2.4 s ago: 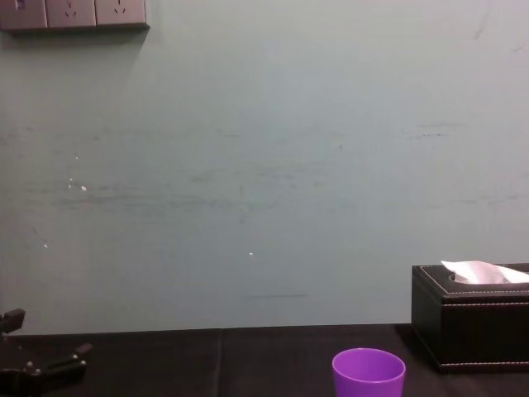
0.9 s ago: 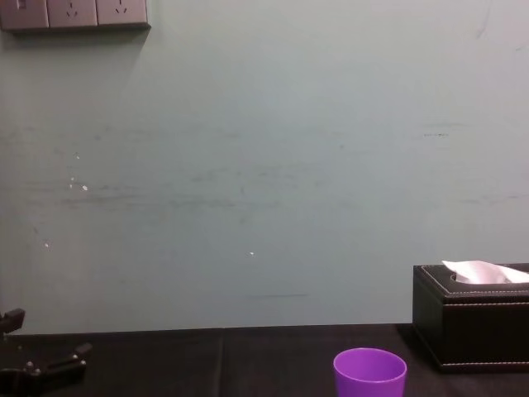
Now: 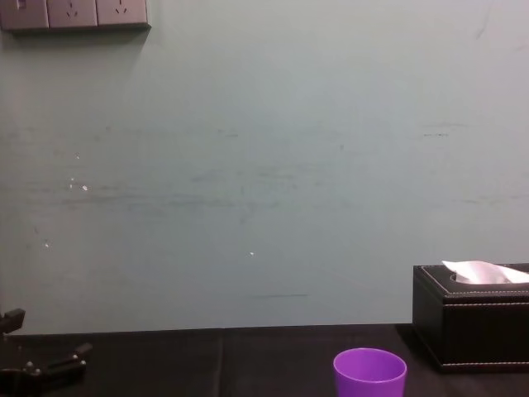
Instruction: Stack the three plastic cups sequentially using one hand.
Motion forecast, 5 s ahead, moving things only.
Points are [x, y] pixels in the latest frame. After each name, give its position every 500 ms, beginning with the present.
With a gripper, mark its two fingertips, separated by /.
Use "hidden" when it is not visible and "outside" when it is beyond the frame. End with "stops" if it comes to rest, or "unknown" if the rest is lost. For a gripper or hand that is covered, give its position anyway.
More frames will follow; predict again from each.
yellow-green plastic cup: hidden [501, 395] [496, 362] [469, 330] [429, 315] [394, 303] [380, 307] [377, 311] [375, 318] [371, 327] [369, 337]
right gripper: outside outside [469, 328]/[511, 303] [445, 319]/[487, 295] [404, 305]/[447, 282] [368, 294]/[411, 273] [354, 298]/[397, 277] [351, 302]/[393, 281] [349, 309]/[391, 287] [345, 320]/[386, 298] [343, 331]/[384, 308]

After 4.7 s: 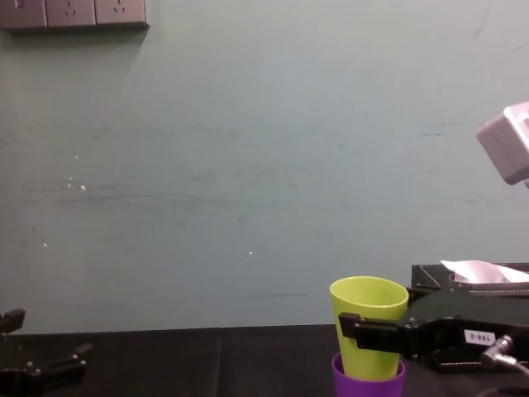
yellow-green plastic cup: [369, 331] [369, 339] [368, 368] [368, 385] stops
right gripper: [344, 324]/[384, 302] [344, 333]/[384, 310] [341, 338]/[389, 308] [353, 337]/[405, 302] [374, 332]/[426, 298] [440, 369]/[485, 332] [489, 395]/[527, 358] outside outside outside outside

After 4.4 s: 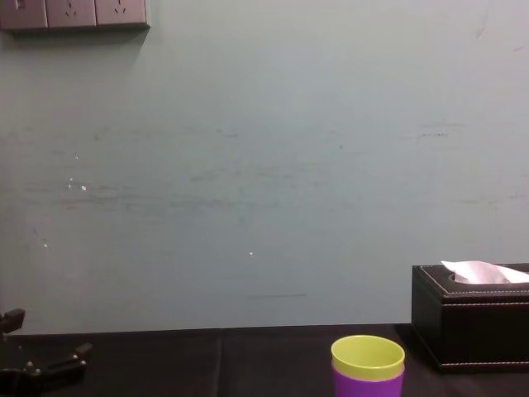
blue plastic cup: hidden hidden hidden hidden hidden [384, 395] [396, 371] [416, 327] [405, 310] [388, 302] [377, 297]
right gripper: outside outside outside outside outside [342, 395]/[393, 395] [353, 367]/[402, 359] [372, 316]/[418, 295] [363, 299]/[408, 277] [348, 292]/[391, 271] [339, 286]/[379, 266]

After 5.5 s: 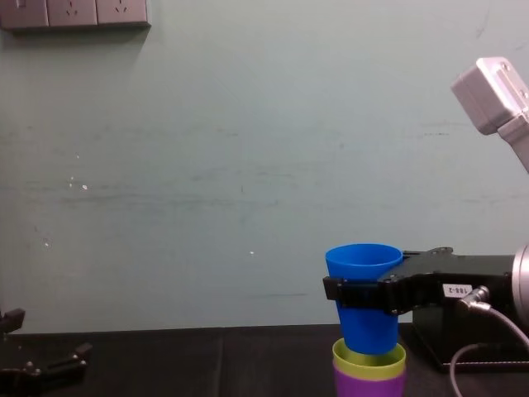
blue plastic cup: [365, 298] [365, 306] [364, 313] [363, 317] [366, 349] [367, 367] [368, 375] stops
right gripper: [327, 288]/[368, 268] [326, 296]/[367, 275] [326, 303]/[366, 282] [325, 307]/[366, 287] [321, 311]/[372, 285] [320, 312]/[374, 284] [343, 311]/[398, 283] [404, 308]/[460, 281] [450, 313]/[507, 287] [463, 323]/[519, 297] [473, 332]/[527, 305]

